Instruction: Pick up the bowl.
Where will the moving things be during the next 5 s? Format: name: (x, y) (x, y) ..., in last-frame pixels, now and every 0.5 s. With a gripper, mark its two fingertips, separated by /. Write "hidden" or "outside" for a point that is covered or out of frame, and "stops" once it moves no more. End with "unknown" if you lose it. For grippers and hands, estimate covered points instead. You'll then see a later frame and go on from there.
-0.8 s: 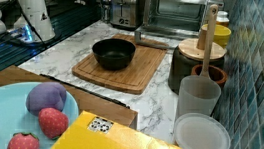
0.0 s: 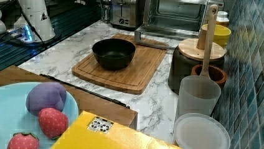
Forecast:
black bowl: (114, 54) (114, 54) (114, 54) (114, 54) (114, 54) (114, 54) (114, 54) (115, 54) (119, 50) (128, 41) (137, 33)
robot gripper: outside outside (104, 20)/(114, 21) (96, 34)/(108, 33) (91, 46)/(104, 43) (90, 54)/(103, 50) (88, 61)/(102, 56) (94, 63)/(101, 59) (101, 59)/(104, 57) (110, 47)/(112, 45) (118, 35)/(120, 33)

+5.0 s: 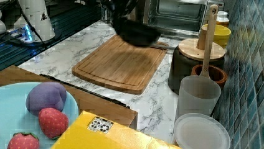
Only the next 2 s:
black bowl: (137, 33) (153, 16) (168, 0) (166, 0) (165, 0)

